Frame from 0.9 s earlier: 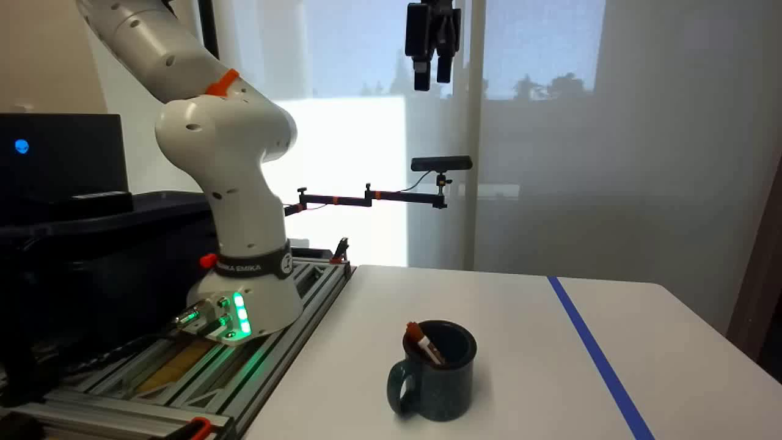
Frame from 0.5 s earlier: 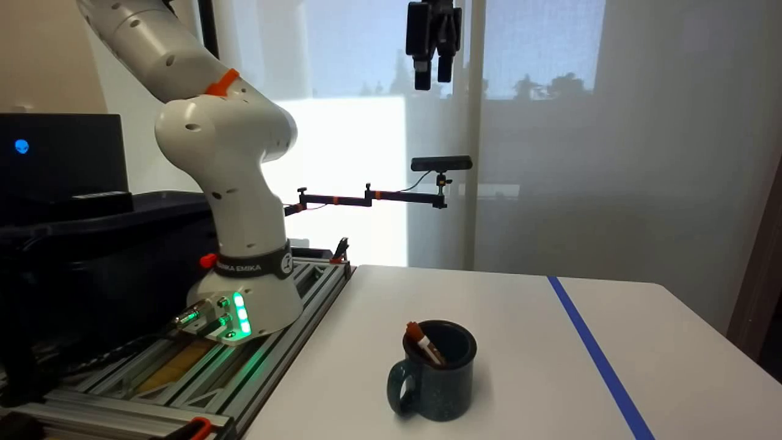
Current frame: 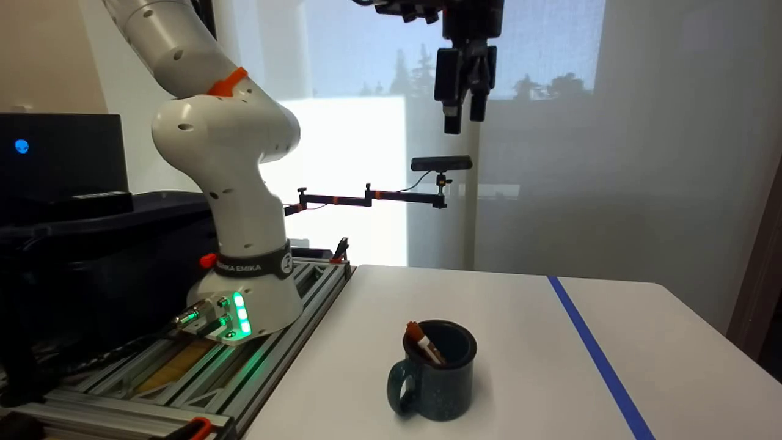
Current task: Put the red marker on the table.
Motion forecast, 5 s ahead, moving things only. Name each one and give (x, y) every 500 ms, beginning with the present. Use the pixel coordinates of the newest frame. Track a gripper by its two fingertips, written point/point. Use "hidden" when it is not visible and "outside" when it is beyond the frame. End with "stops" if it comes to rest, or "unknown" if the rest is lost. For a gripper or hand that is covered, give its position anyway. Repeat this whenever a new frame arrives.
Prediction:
gripper: (452, 134)/(475, 123) (473, 202)/(501, 186) (460, 260)/(488, 238) (442, 298)/(467, 269) (441, 305)/(467, 276) (431, 318)/(458, 288) (430, 338)/(453, 305) (433, 342)/(443, 320) (433, 345)/(441, 323) (426, 352)/(433, 330) (426, 358)/(433, 337)

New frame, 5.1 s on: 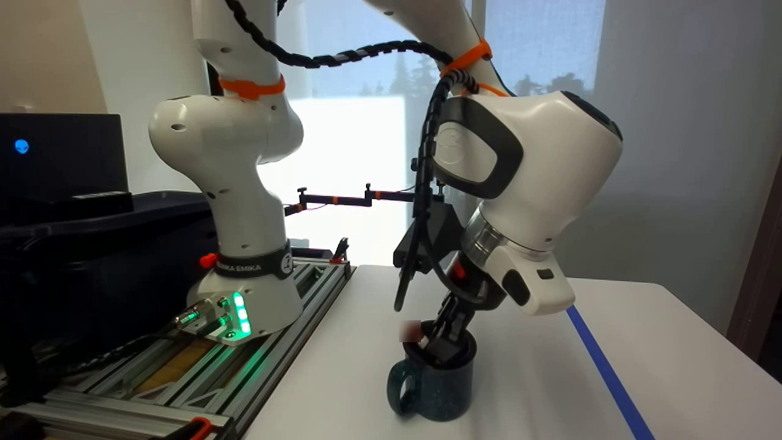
red marker: (435, 354) (439, 351) (443, 342) (456, 315) (499, 357) (513, 430) hidden hidden hidden hidden hidden
gripper: (426, 359)/(432, 338) (424, 362)/(429, 346) (431, 347)/(433, 338) (442, 312)/(444, 303) (498, 366)/(499, 354) outside outside (499, 435)/(502, 372) (487, 355)/(494, 309) (485, 316)/(481, 278) (485, 313)/(480, 275)

